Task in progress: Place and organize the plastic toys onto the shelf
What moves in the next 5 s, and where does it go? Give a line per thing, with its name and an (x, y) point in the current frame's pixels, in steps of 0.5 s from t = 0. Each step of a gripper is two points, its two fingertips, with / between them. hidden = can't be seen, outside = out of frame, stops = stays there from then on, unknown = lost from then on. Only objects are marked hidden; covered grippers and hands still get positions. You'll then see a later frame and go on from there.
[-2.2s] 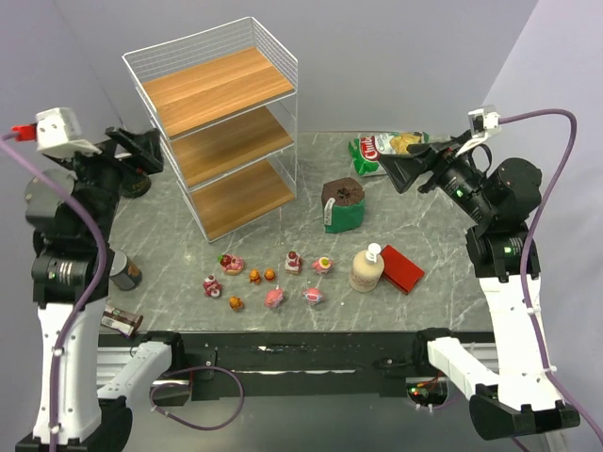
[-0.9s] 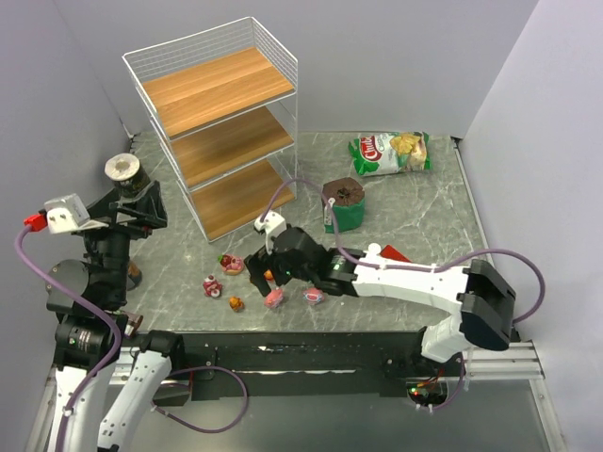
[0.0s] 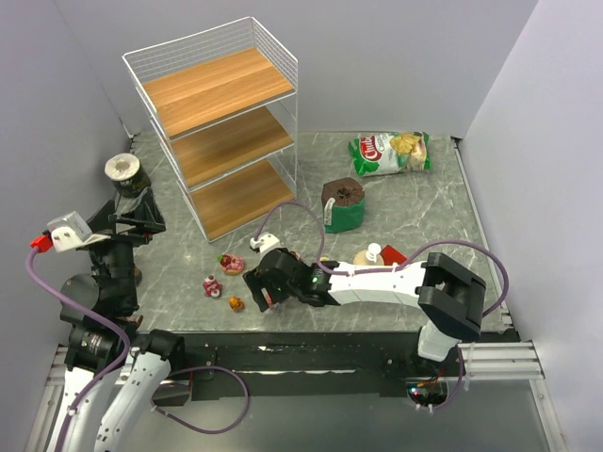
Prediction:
robot's right gripper: (255, 298)/(278, 282) (259, 303)/(283, 286) (263, 305)/(283, 292) (265, 304)/(282, 292) (261, 285)/(279, 273) (265, 237)/(284, 227) (267, 218)/(285, 210) (262, 204)/(280, 197) (258, 213)/(276, 209) (259, 209)/(277, 206) (257, 206)/(275, 204)

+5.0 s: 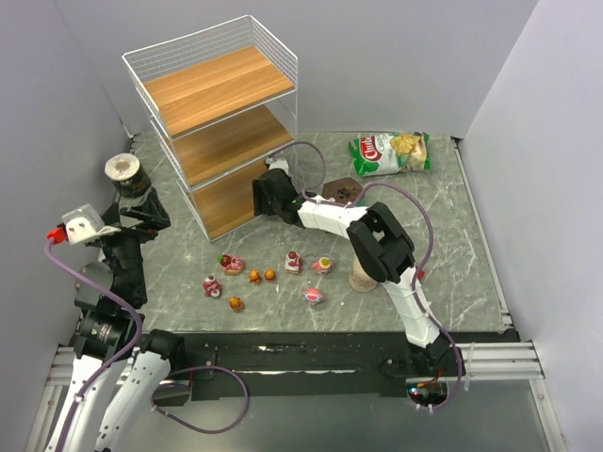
pink figurine toy: hidden hidden (270, 225) (270, 224) (269, 224) (270, 224) (272, 226) (274, 231) (274, 242) stops
robot's left gripper: (115, 202)/(150, 187) (114, 203)/(149, 188) (114, 203)/(150, 188) (118, 202)/(153, 188) (140, 196)/(175, 187) (141, 195)/(177, 188) (144, 195)/(179, 188) (211, 209)/(234, 213) (251, 238)/(261, 238) (259, 245)/(265, 245) (258, 249)/(268, 247)
robot's right gripper: (257, 206)/(275, 204) (256, 206)/(277, 204) (257, 211)/(279, 211) (260, 204)/(283, 210) (265, 218)/(284, 228) (266, 221)/(281, 232) (270, 222)/(278, 226) (278, 225)/(287, 225) (272, 256)/(279, 252) (274, 255)/(282, 250) (275, 249)/(283, 245)

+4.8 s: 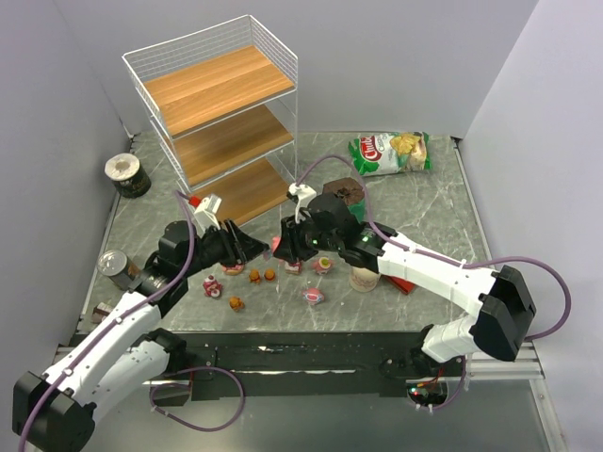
pink figurine toy: (275, 248) (274, 244) (275, 246) (273, 258) (271, 282) (270, 285) (269, 285) hidden (240, 262) stops
pink strawberry donut toy: (231, 264) (231, 264) (231, 264) (231, 264) (231, 264) (231, 264) (231, 264) (231, 264) (221, 255) stops
small orange bear toy: (254, 276) (254, 276) (254, 276) (253, 277) (251, 279) (251, 280) (251, 280) (250, 280) (204, 266) (204, 266) hidden
small orange bear toy: (269, 274) (269, 274) (269, 274) (266, 273) (259, 270) (258, 269) hidden hidden (253, 227) hidden hidden
robot's left gripper: (259, 246)/(268, 246) (262, 248)/(267, 247) (263, 250)/(268, 249) (263, 246)/(263, 246) (265, 247)/(265, 247) (251, 242)/(252, 242) (222, 237)/(231, 233) (217, 240)/(235, 233) (217, 238)/(237, 229) (213, 241)/(234, 232) (217, 248)/(238, 238)
robot's right gripper: (276, 253)/(284, 248) (274, 249)/(283, 244) (276, 251)/(284, 247) (272, 247)/(290, 239) (279, 248)/(297, 244) (265, 289)/(281, 276) (257, 287)/(271, 273) (258, 289)/(266, 281) (267, 289)/(267, 289) (250, 277)/(264, 267) (234, 257)/(249, 250)

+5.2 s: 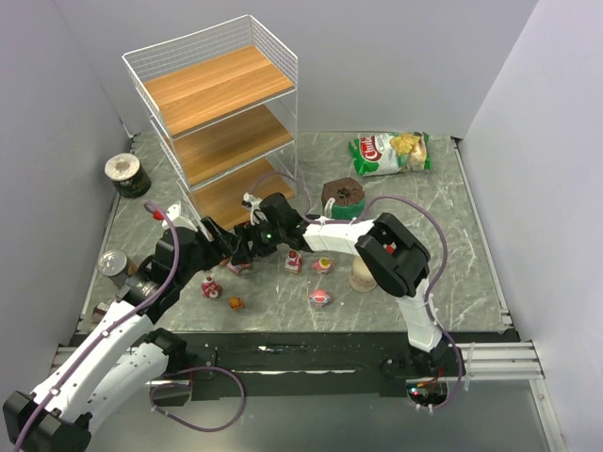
pink figurine toy: (239, 263) (238, 263) (241, 264) (252, 266) (263, 267) (270, 243) hidden hidden hidden (270, 236) (272, 236)
robot's left gripper: (217, 248)/(238, 237) (216, 247)/(237, 236) (215, 247)/(236, 236) (215, 247)/(236, 236) (220, 251)/(240, 241) (249, 256)/(261, 250) (257, 251)/(268, 247) (262, 251)/(268, 249) (262, 251)/(268, 249) (262, 249)/(266, 248) (261, 246)/(264, 245)
robot's right gripper: (232, 263)/(248, 256) (231, 261)/(248, 254) (225, 263)/(241, 254) (230, 264)/(239, 259) (255, 260)/(266, 255) (262, 235)/(274, 231) (262, 233)/(274, 229) (261, 236)/(273, 232) (261, 236)/(273, 233) (252, 233)/(274, 227) (255, 234)/(277, 229)

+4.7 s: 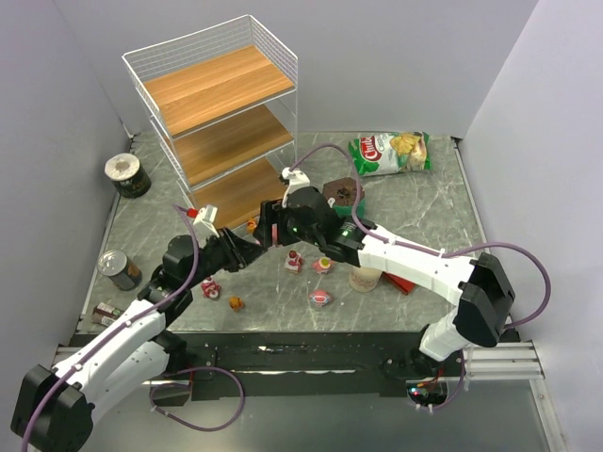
pink figurine toy: (270, 236) (272, 235) (290, 267) (297, 291) (294, 300) (294, 301) (294, 302) (292, 302) (281, 295) (269, 223) (257, 138)
robot's left gripper: (262, 248)/(265, 247) (261, 245)/(263, 245) (261, 243)/(261, 243) (261, 245)/(261, 245) (259, 269)/(270, 266) (237, 251)/(255, 244) (232, 251)/(251, 244) (228, 249)/(248, 242) (213, 242)/(235, 236) (185, 240)/(211, 231) (176, 244)/(204, 233)
robot's right gripper: (254, 234)/(277, 228) (256, 233)/(278, 228) (258, 232)/(279, 227) (272, 251)/(294, 246) (290, 266)/(315, 260) (279, 292)/(304, 285) (280, 296)/(304, 292) (283, 298)/(302, 295) (273, 297)/(292, 290) (242, 215)/(263, 204) (249, 140)/(270, 128)

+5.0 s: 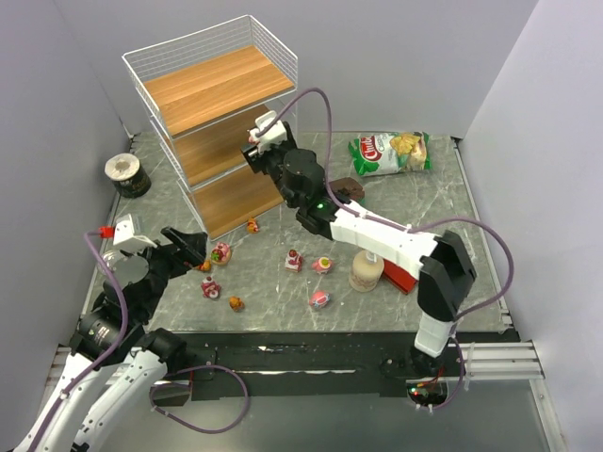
pink figurine toy: (257, 137) (259, 137) (260, 139) (260, 139) (260, 139) hidden hidden hidden (269, 224) (264, 233) (264, 233)
robot's right gripper: (249, 140)/(270, 128) (253, 135)/(272, 124) (255, 134)/(274, 124) (256, 132)/(275, 122) (255, 133)/(275, 123) (255, 133)/(274, 124) (251, 133)/(271, 122) (250, 131)/(273, 119) (251, 132)/(272, 121) (263, 157)/(290, 146) (256, 187)/(280, 194)

